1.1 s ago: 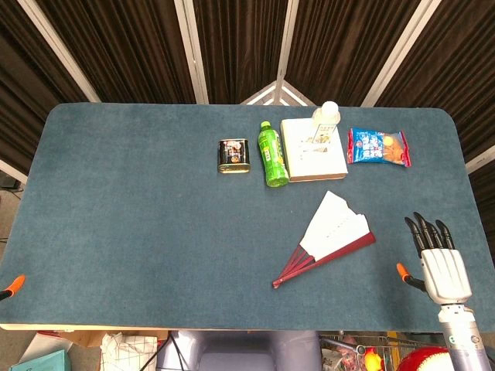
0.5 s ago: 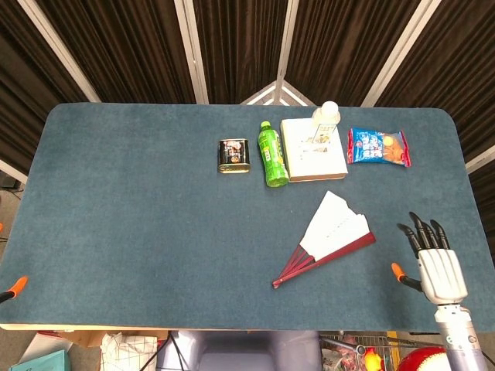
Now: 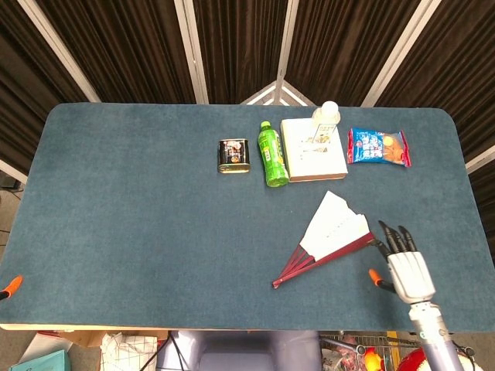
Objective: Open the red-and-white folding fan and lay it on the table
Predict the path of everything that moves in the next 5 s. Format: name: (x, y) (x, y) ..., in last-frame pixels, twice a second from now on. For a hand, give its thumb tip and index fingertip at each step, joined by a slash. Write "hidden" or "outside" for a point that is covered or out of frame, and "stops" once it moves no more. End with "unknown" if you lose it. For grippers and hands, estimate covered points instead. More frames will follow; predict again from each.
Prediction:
red-and-white folding fan: (328, 236) (328, 236) (328, 236) (328, 236) (329, 237) (330, 237) (329, 233) (315, 217) (273, 199) (231, 209) (211, 220)
left robot hand: (21, 277)/(0, 226) (22, 276)/(0, 225) (23, 275)/(0, 224) (24, 275)/(0, 224) (25, 276)/(0, 224) (27, 277)/(0, 224) (29, 277)/(4, 224) (43, 275)/(23, 221) (68, 270)/(57, 216) (99, 258)/(89, 205) (140, 246)/(136, 194)
right robot hand: (370, 270)/(367, 243) (347, 268)/(343, 245) (336, 267)/(332, 247) (332, 262)/(330, 249) (332, 262)/(331, 251) (333, 261)/(332, 250) (332, 254)/(332, 243) (318, 232)/(320, 222) (275, 215)/(274, 205) (234, 226)/(229, 215) (214, 236)/(208, 225)

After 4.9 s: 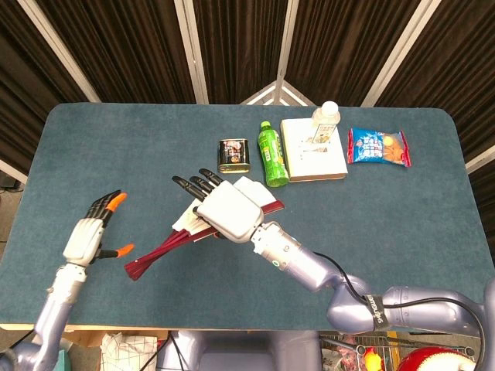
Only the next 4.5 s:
red-and-white folding fan: (212, 219) (206, 223) (211, 223) (213, 224) (219, 201) (224, 183) (217, 190) (203, 195) (197, 201) (199, 204)
left robot hand: (133, 246)/(125, 194) (170, 247)/(176, 192) (210, 246)/(207, 203) (194, 237)/(195, 217) (165, 229)/(166, 217) (129, 224)/(129, 212) (112, 226)/(114, 214) (111, 226)/(114, 215) (100, 230)/(110, 191) (68, 242)/(82, 193)
right robot hand: (215, 235)/(209, 224) (210, 239)/(206, 228) (218, 237)/(215, 226) (226, 235)/(222, 224) (253, 219)/(249, 208) (286, 205)/(284, 195) (301, 210)/(295, 193) (320, 207)/(300, 171) (341, 205)/(323, 163) (348, 207)/(332, 164)

